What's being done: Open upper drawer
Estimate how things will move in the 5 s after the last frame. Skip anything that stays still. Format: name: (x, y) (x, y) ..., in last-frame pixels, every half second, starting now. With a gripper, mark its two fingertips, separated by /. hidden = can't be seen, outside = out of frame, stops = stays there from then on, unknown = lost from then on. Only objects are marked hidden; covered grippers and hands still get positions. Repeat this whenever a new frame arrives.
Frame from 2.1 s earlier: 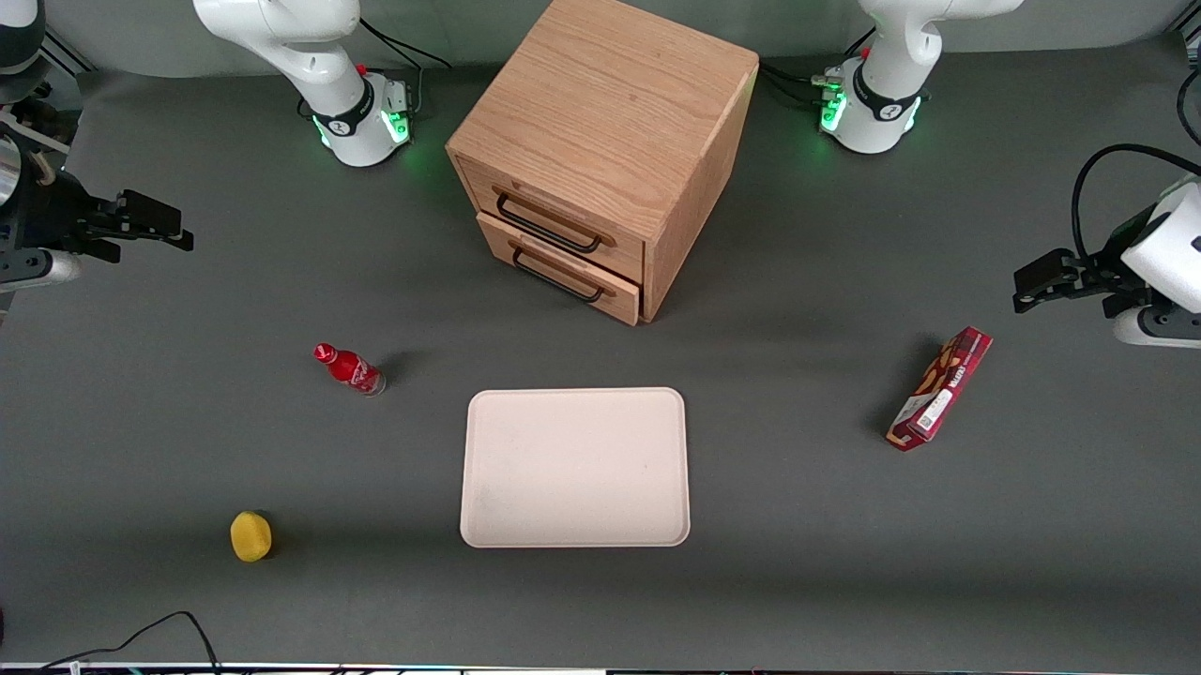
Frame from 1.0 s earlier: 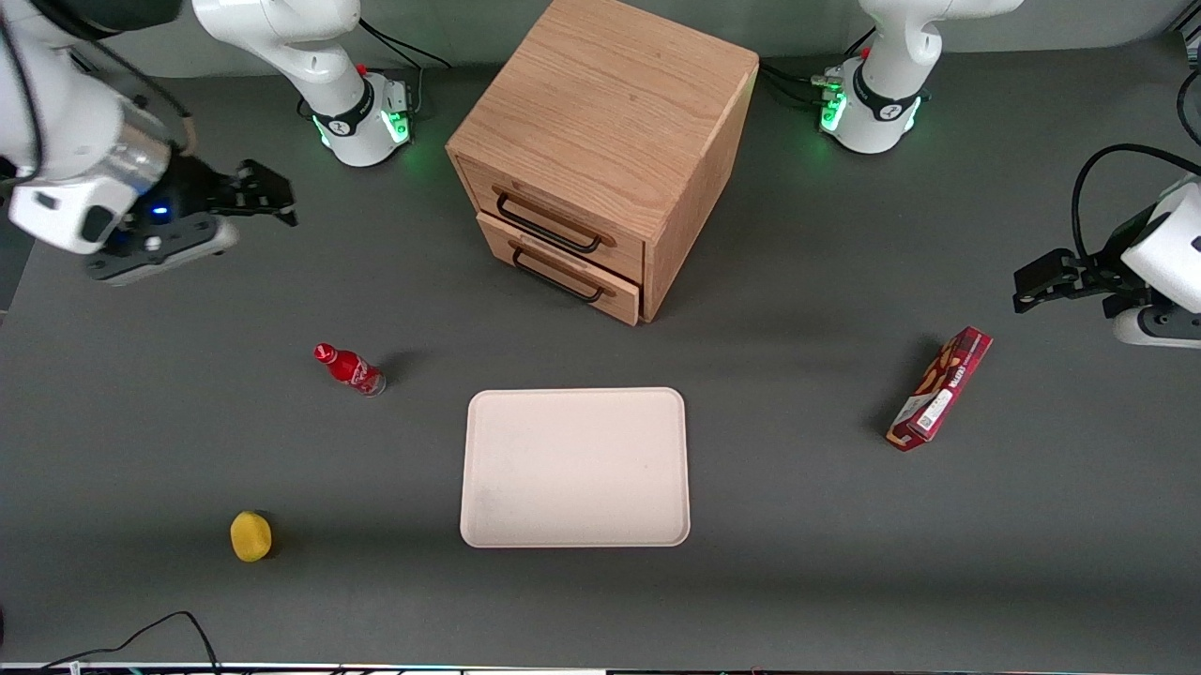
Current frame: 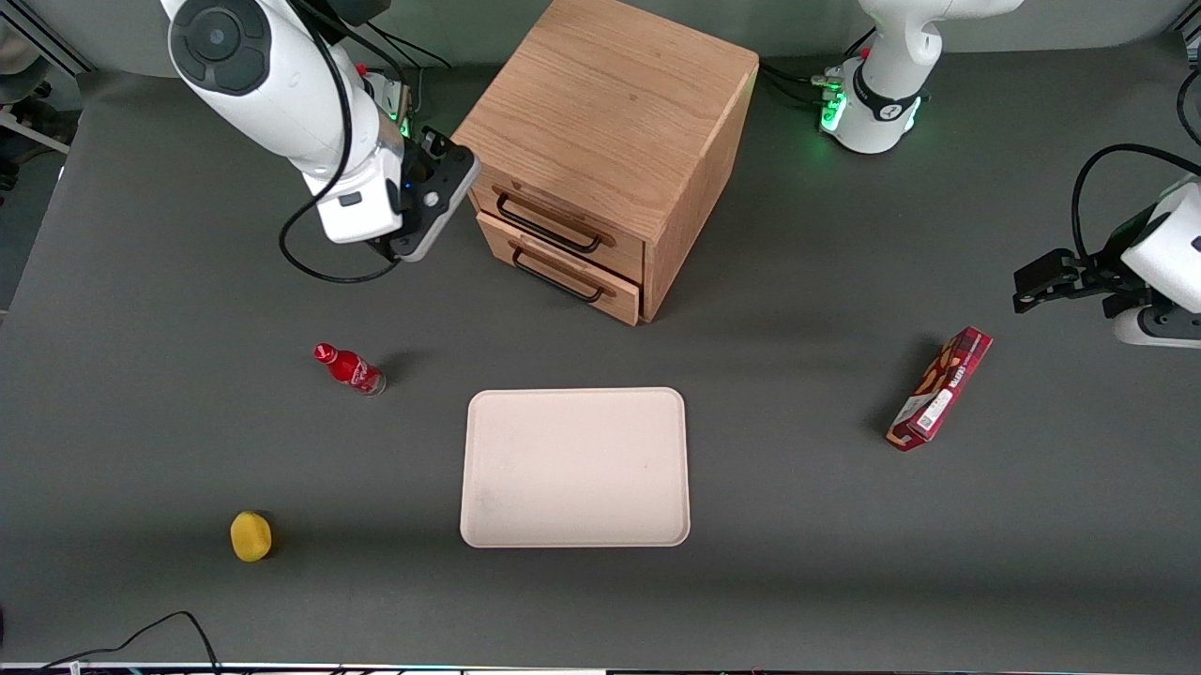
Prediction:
gripper: (420, 246)/(459, 188) (451, 246)/(472, 181) (470, 279)/(493, 217) (506, 278)/(528, 219) (521, 278)/(542, 221) (529, 275)/(549, 219) (530, 276)/(550, 220) (530, 282)/(552, 227) (533, 285)/(555, 232) stops

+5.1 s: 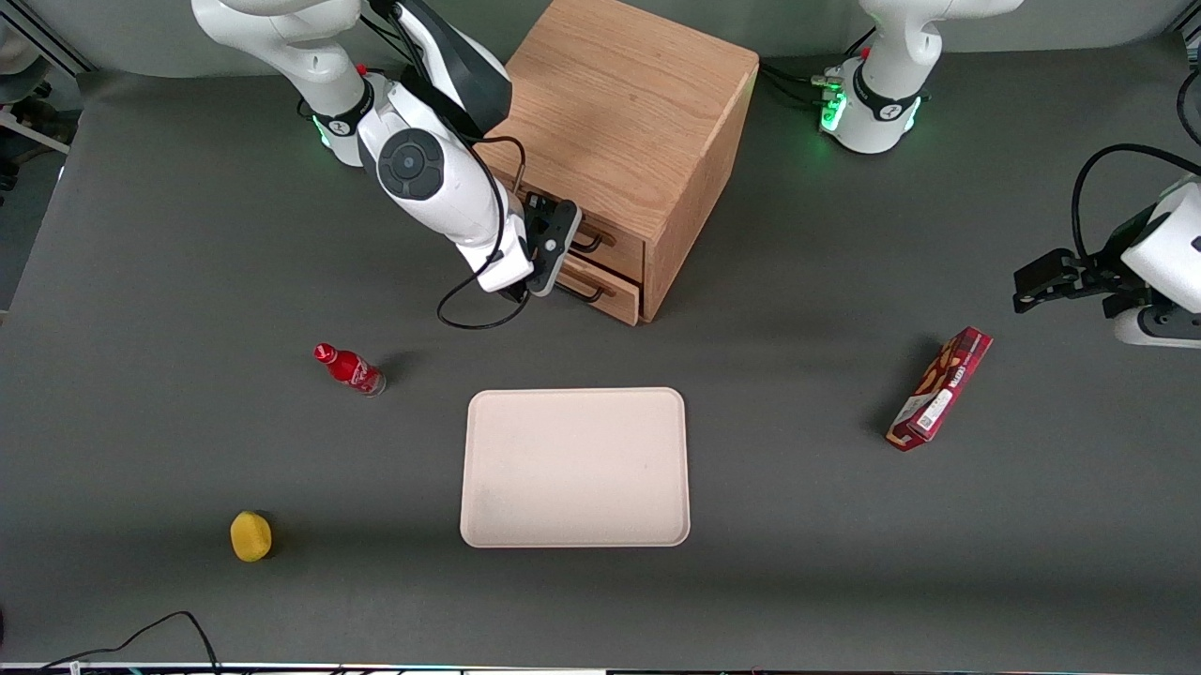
wooden upper drawer: (589, 161) (580, 176) (567, 196) (559, 209) (549, 225) (539, 242) (529, 258) (520, 271) (514, 281) stops
gripper: (536, 288)/(558, 236) (523, 304)/(547, 252) (504, 330)/(532, 279) (498, 346)/(526, 295) (485, 362)/(515, 311) (470, 379)/(501, 328) (455, 398)/(487, 346) (450, 411)/(480, 358) (436, 425)/(467, 372) stops

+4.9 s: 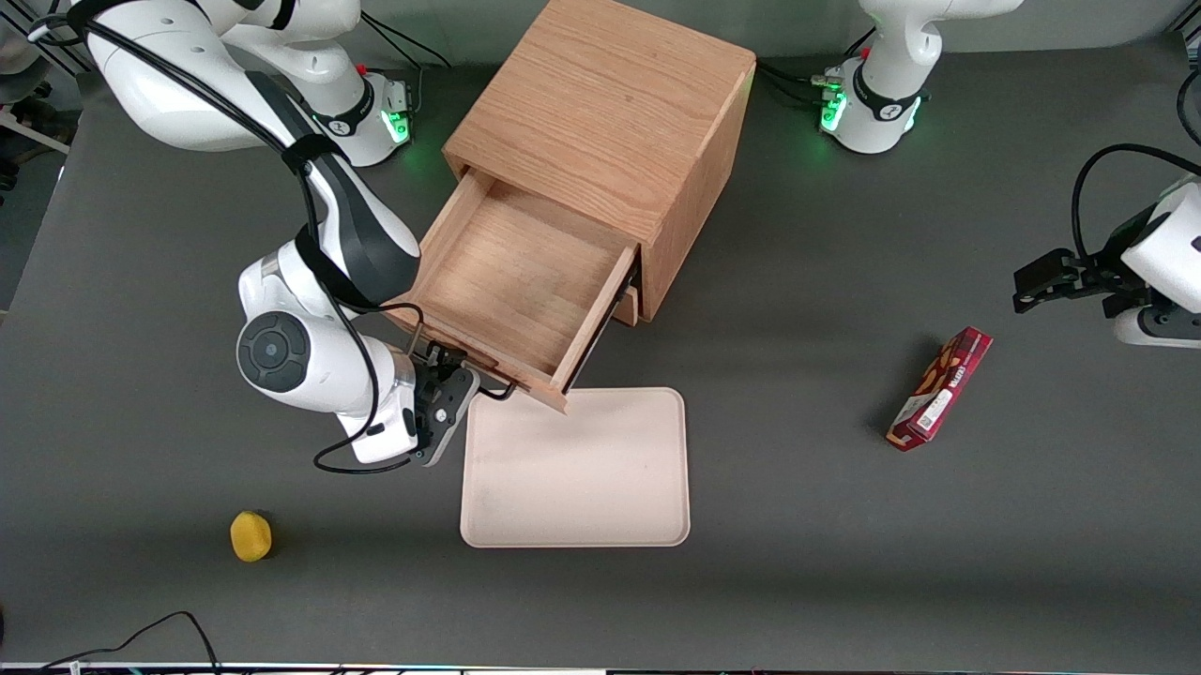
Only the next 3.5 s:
gripper: (434, 432)/(464, 379) (428, 429)/(458, 375) (418, 411)/(447, 353) (356, 359)/(393, 295) (229, 281)/(288, 222) (155, 243)/(226, 213) (134, 240)/(208, 219) (139, 238)/(213, 224)

